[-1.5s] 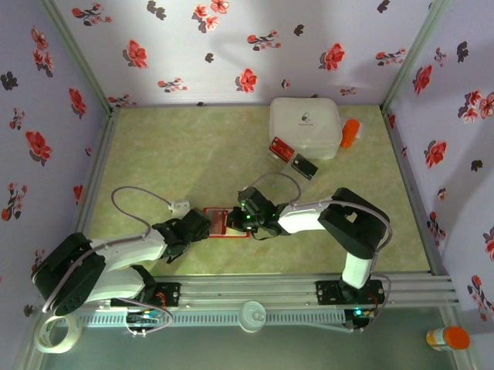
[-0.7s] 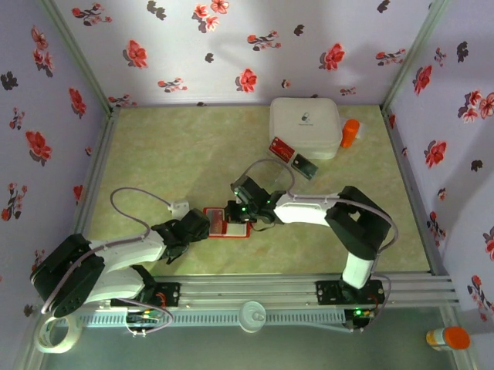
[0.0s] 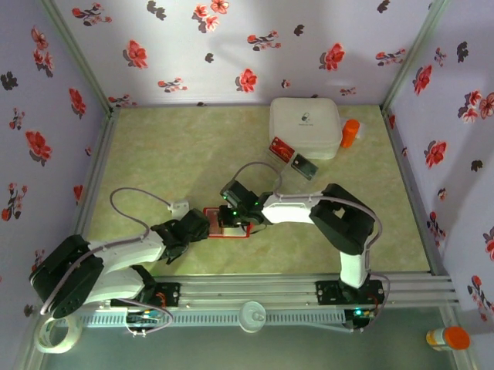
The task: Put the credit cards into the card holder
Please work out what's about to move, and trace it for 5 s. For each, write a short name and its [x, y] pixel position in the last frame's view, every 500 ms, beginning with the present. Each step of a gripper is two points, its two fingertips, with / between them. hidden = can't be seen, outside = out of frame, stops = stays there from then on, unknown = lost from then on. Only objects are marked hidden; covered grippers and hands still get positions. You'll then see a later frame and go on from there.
robot's left gripper: [173, 227]/[200, 222] [169, 224]/[196, 218] [169, 227]/[196, 221] [172, 220]/[199, 215] [177, 211]/[204, 207] [193, 216]/[220, 215] [198, 217]/[224, 216] [198, 219]/[225, 219] [200, 219]/[226, 218] [201, 223]/[227, 223] [201, 224]/[226, 225]
robot's right gripper: [221, 221]/[221, 221] [226, 215]/[226, 215] [223, 221]/[224, 221] [224, 209]/[227, 209] [246, 206]/[249, 206] [243, 210]/[244, 210] [241, 210]/[241, 210] [241, 212]/[241, 211] [236, 213]/[237, 213] stops

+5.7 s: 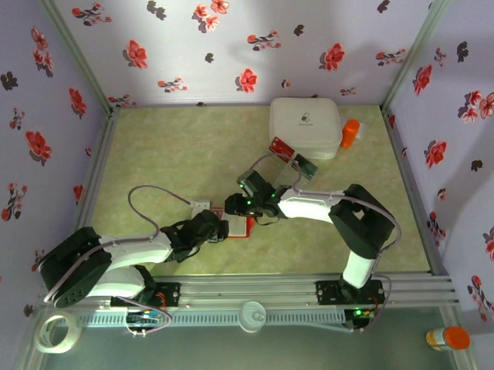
robot's left gripper: [202, 224]/[224, 224] [201, 224]/[225, 224] [188, 219]/[214, 217] [175, 220]/[202, 216] [178, 220]/[204, 215] [182, 217]/[208, 211] [181, 223]/[207, 219] [184, 218]/[210, 214] [184, 220]/[210, 216] [184, 220]/[210, 217] [184, 224]/[210, 222]
robot's right gripper: [228, 208]/[239, 209] [223, 210]/[235, 211] [212, 208]/[223, 210] [203, 211]/[214, 214] [205, 209]/[216, 212] [208, 204]/[219, 208] [214, 196]/[223, 201] [219, 199]/[226, 203] [216, 205]/[219, 207] [211, 202]/[218, 207] [211, 201]/[218, 207]

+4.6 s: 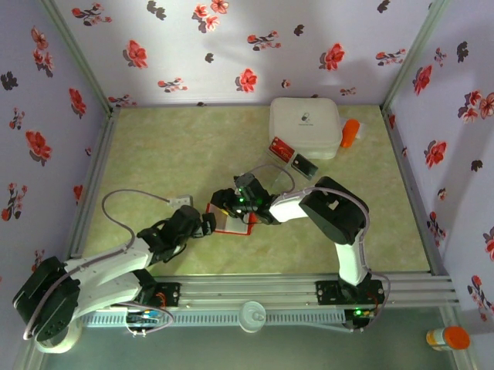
red card holder: [230, 219] [230, 219] [230, 219] [230, 219] [234, 218] [238, 219] stops
robot's left gripper: [184, 220]/[210, 217] [184, 224]/[210, 222] [183, 224]/[209, 222] [183, 224]/[209, 221] [185, 224]/[211, 222] [188, 224]/[215, 224] [193, 225]/[220, 225] [195, 224]/[222, 224] [193, 221]/[220, 221] [193, 224]/[219, 224] [193, 224]/[220, 225]
robot's right gripper: [211, 202]/[218, 207] [211, 201]/[218, 206] [233, 199]/[245, 203] [253, 216]/[266, 218] [263, 215]/[263, 215] [267, 215]/[267, 215] [269, 209]/[272, 209] [242, 209]/[242, 209] [233, 214]/[234, 214] stops

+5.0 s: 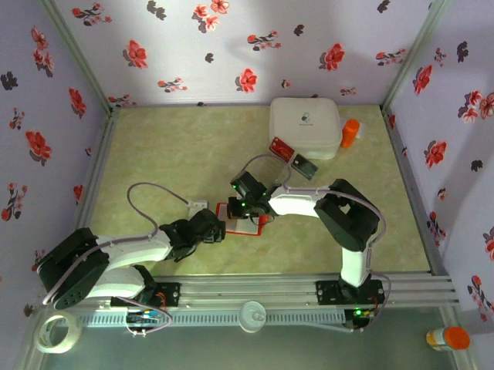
black credit card: [304, 166] hidden hidden hidden hidden hidden [248, 189] [240, 196] [233, 204] stops
robot's right gripper: [230, 213]/[230, 213] [251, 169]/[257, 169] [263, 169]/[269, 167] [265, 168]/[270, 165] [268, 165]/[269, 165] [265, 160]/[265, 160] [250, 177]/[251, 177] [240, 197]/[240, 197] [237, 200]/[238, 200] stops

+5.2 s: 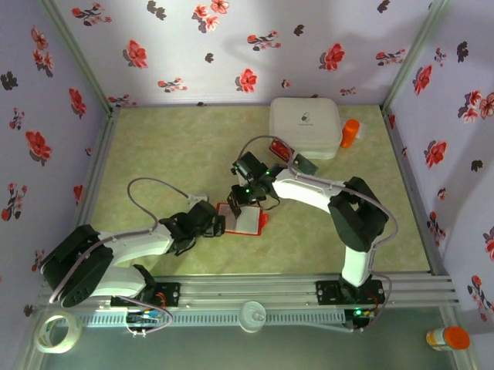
black credit card: [234, 206] [246, 206] [251, 211] [252, 215] [252, 215] [244, 212] [234, 209] [234, 211] [233, 212] [242, 206] [243, 212]
robot's right gripper: [237, 201]/[237, 201] [247, 199]/[248, 199] [253, 206]/[253, 206] [253, 209]/[253, 209] [253, 210]/[253, 210] [245, 206]/[245, 206] [236, 206]/[237, 206] [236, 208]/[237, 208] [235, 208]/[236, 208] [249, 205]/[249, 205] [248, 211]/[248, 211]

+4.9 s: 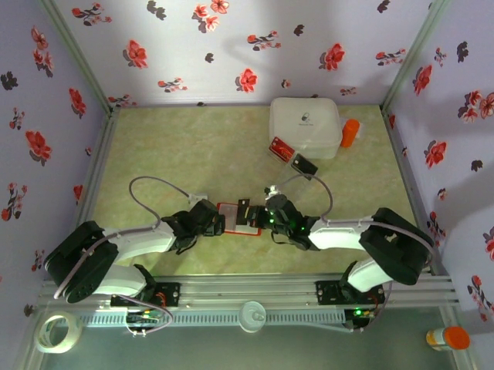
black credit card: [242, 212] [243, 211] [243, 212] [243, 213] [243, 215] [244, 217] [242, 219] [241, 220] [239, 220] stops
robot's right gripper: [248, 212]/[248, 212] [248, 212]/[248, 212] [248, 212]/[248, 212] [248, 214]/[248, 214] [249, 215]/[249, 216] [250, 219]/[250, 219] [247, 221]/[248, 221] [246, 222]/[247, 222] [246, 221]/[246, 221] [239, 220]/[241, 221] [246, 214]/[248, 214]

